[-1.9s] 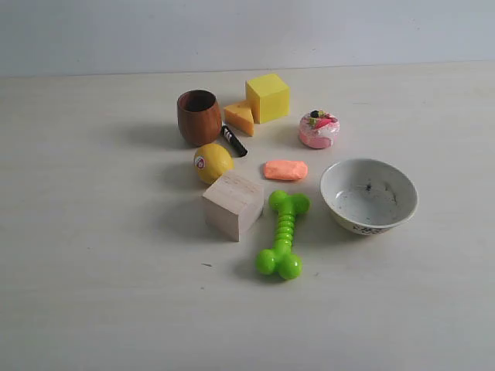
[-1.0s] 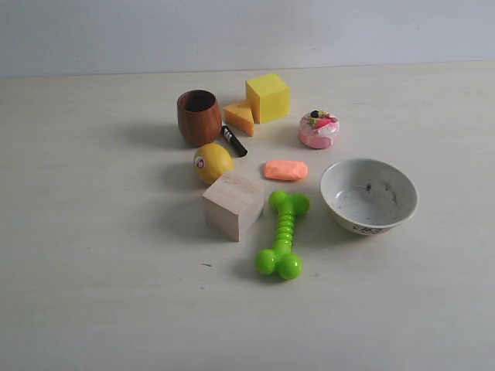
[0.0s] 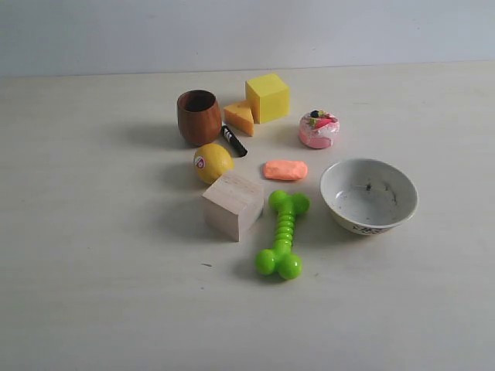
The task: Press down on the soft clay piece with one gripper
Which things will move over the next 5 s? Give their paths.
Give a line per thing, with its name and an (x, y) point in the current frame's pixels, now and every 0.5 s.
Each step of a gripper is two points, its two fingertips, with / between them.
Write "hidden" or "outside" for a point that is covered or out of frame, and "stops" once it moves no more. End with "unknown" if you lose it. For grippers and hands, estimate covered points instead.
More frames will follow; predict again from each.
black robot gripper: outside (200, 134)/(207, 133) (237, 128)/(243, 126) (281, 141)/(286, 141) (283, 144)/(288, 143) (295, 134)/(300, 132) (287, 148)/(294, 146) (289, 152)/(297, 150) (292, 146)/(297, 143) (286, 155)/(291, 152) (279, 169)/(283, 165)

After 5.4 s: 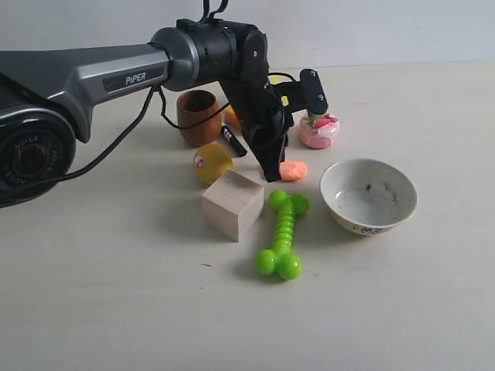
black robot gripper: (273, 180)/(277, 176) (279, 181)/(282, 176) (279, 181)/(282, 176) (281, 183)/(284, 179) (283, 185)/(286, 180) (284, 185)/(287, 180) (285, 185)/(288, 181) (285, 185)/(288, 181) (288, 181)/(291, 177) (296, 160)/(300, 156) (304, 115)/(309, 111)

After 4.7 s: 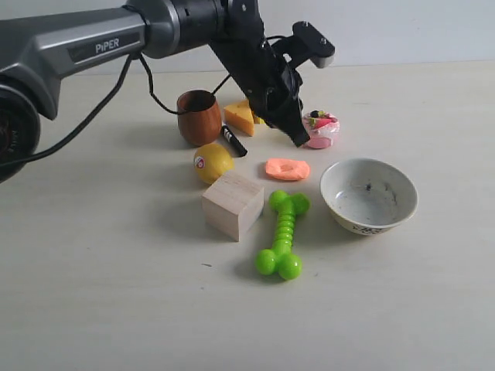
black robot gripper: (301, 145)/(306, 141) (306, 96)/(312, 92) (234, 48)/(239, 43) outside outside outside outside outside outside outside outside

